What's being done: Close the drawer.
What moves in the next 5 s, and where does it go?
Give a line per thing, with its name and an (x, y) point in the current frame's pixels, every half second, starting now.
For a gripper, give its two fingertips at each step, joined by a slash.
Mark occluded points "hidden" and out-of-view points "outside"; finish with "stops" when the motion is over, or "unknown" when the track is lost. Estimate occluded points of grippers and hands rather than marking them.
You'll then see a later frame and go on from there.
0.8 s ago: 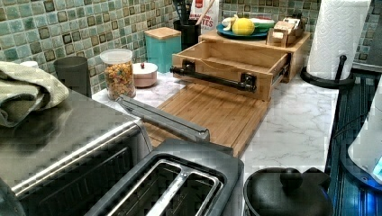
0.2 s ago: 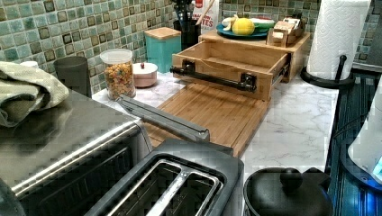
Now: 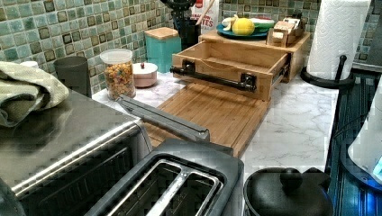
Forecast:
wooden drawer with black handle: (230, 69) (230, 69) (230, 69) (230, 69) (230, 68) (232, 67) (238, 63) (245, 56) (251, 53) stops
black robot gripper: (183, 44)/(186, 42) (186, 62)/(189, 60) (189, 77)/(192, 74) (194, 85)/(197, 83) (199, 89)/(202, 87) (205, 90)/(208, 87) (215, 84)/(217, 82) (225, 74)/(227, 73) (233, 67)/(236, 66) stops

